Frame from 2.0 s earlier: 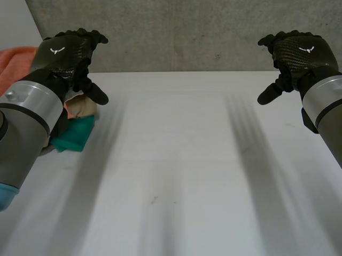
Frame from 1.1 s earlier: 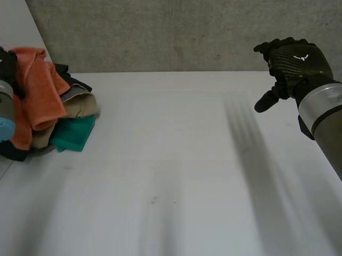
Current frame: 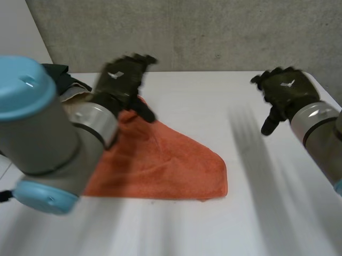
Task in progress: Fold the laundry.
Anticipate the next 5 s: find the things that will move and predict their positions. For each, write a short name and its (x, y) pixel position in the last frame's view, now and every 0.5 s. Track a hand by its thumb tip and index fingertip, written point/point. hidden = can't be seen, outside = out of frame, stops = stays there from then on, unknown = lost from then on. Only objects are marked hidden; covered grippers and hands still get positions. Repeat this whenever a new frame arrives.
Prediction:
orange towel: (144, 159) (144, 159) (173, 134) (185, 135) (192, 141) (192, 137) (184, 121) (178, 124) (172, 127) (174, 108) (211, 154)
left robot hand: (153, 119)/(156, 61) (115, 125)/(133, 91) (121, 103)/(130, 78) (134, 110)/(146, 74) (146, 129)/(165, 86) (149, 145)/(166, 125) (144, 92)/(152, 73) (148, 89)/(154, 68) (151, 85)/(157, 64) (123, 77)/(123, 57) (144, 159)/(151, 129)
right robot hand: (265, 132)/(252, 81) (201, 205)/(181, 157) (243, 124)/(231, 96) (255, 124)/(246, 90) (249, 148)/(242, 104) (220, 164)/(215, 127) (246, 110)/(241, 85) (215, 141)/(215, 112) (184, 172)/(189, 138) (263, 95)/(257, 79) (252, 139)/(232, 105)

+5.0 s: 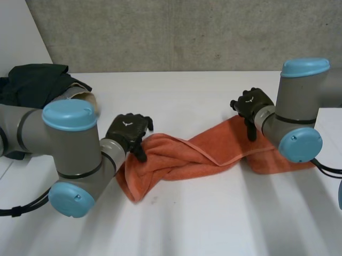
orange towel: (211, 154) (211, 154) (213, 142) (181, 122) (142, 103) (162, 119) (182, 134) (202, 133) (224, 107) (229, 76) (205, 70)
left robot hand: (144, 159)/(151, 129) (151, 140)/(169, 96) (150, 119)/(162, 93) (135, 86)/(142, 63) (113, 59)/(117, 32) (107, 88)/(112, 66) (101, 117)/(106, 100) (100, 125)/(105, 102) (108, 102)/(111, 56) (170, 127)/(175, 98) (137, 69)/(140, 47)
right robot hand: (252, 139)/(232, 105) (294, 146)/(286, 106) (302, 119)/(294, 102) (295, 103)/(285, 79) (281, 96)/(269, 54) (280, 102)/(267, 71) (279, 108)/(264, 88) (276, 103)/(262, 87) (271, 82)/(260, 60) (246, 32)/(235, 16) (266, 38)/(259, 19)

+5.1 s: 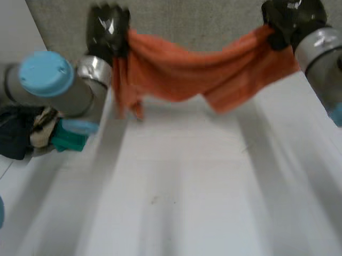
orange towel: (199, 70) (188, 97) (191, 120) (193, 142) (188, 147) (151, 84) (134, 87) (145, 115) (164, 134) (184, 157) (174, 83)
left robot hand: (125, 52)/(127, 31) (125, 109)/(130, 84) (130, 126)/(139, 104) (135, 142)/(148, 123) (136, 143)/(151, 125) (121, 82)/(131, 59) (109, 81)/(122, 49) (100, 105)/(115, 69) (104, 128)/(120, 95) (115, 159)/(134, 127) (94, 52)/(103, 21)
right robot hand: (273, 43)/(266, 22) (262, 82)/(255, 63) (259, 107)/(251, 90) (257, 132)/(246, 116) (255, 140)/(244, 124) (259, 82)/(250, 54) (215, 104)/(197, 71) (217, 120)/(197, 96) (247, 131)/(227, 108) (263, 165)/(236, 131) (275, 43)/(266, 22)

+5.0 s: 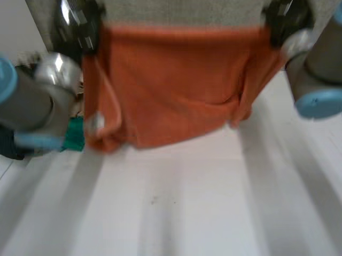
orange towel: (174, 83) (204, 74) (174, 127) (173, 126) (183, 126) (217, 126) (206, 67) (196, 77) (190, 128) (196, 141) (204, 162)
left robot hand: (94, 52)/(103, 21) (94, 79)/(101, 49) (96, 155)/(108, 118) (82, 160)/(93, 132) (93, 141)/(98, 125) (81, 100)/(89, 79) (93, 56)/(100, 30) (93, 100)/(99, 75) (95, 156)/(103, 134) (83, 178)/(96, 157) (76, 202)/(95, 178)
right robot hand: (275, 43)/(266, 22) (290, 65)/(284, 43) (288, 140)/(279, 123) (290, 142)/(281, 126) (301, 137)/(293, 121) (341, 91)/(335, 76) (332, 39)/(327, 21) (307, 88)/(299, 72) (296, 144)/(287, 131) (313, 159)/(301, 147) (329, 176)/(313, 164)

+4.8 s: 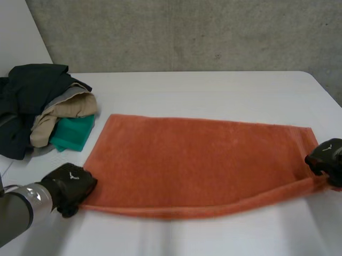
orange towel: (204, 164) (204, 159) (204, 153) (207, 19) (193, 112) (199, 125) (200, 128) (200, 127) (202, 127) (206, 154) (206, 154)
left robot hand: (74, 211)/(94, 187) (80, 190)/(97, 166) (85, 169)/(101, 145) outside (98, 132)/(104, 111) (95, 151)/(104, 127) (93, 159)/(104, 133) (94, 156)/(105, 130) (91, 150)/(102, 125) (82, 191)/(98, 163) (97, 132)/(110, 110)
right robot hand: (331, 182)/(314, 171) (327, 166)/(312, 155) (322, 151)/(310, 139) outside (294, 122)/(285, 109) (313, 127)/(307, 119) (336, 127)/(320, 94) (304, 132)/(292, 101) (293, 133)/(285, 118) (328, 190)/(313, 172) (315, 127)/(302, 111)

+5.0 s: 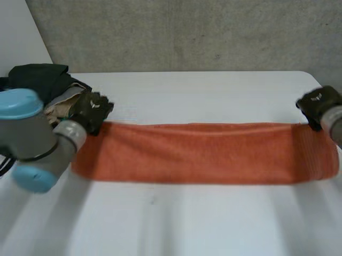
orange towel: (206, 154) (206, 151) (221, 150) (258, 156) (204, 154) (216, 156) (184, 163) (184, 163) (184, 163) (184, 163) (227, 133)
left robot hand: (97, 132)/(110, 110) (108, 135)/(122, 100) (113, 137)/(129, 92) (107, 138)/(123, 89) (114, 137)/(129, 86) (169, 152)/(191, 101) (135, 135)/(149, 82) (160, 175)/(163, 127) (174, 156)/(191, 105) (194, 149)/(241, 93) (194, 146)/(242, 90)
right robot hand: (315, 127)/(302, 111) (315, 157)/(300, 129) (315, 174)/(299, 139) outside (176, 171)/(153, 143) (279, 167)/(265, 143) (189, 189)/(155, 150) (207, 183)/(189, 145) (225, 180)/(215, 137) (208, 189)/(203, 144) (246, 129)/(245, 102)

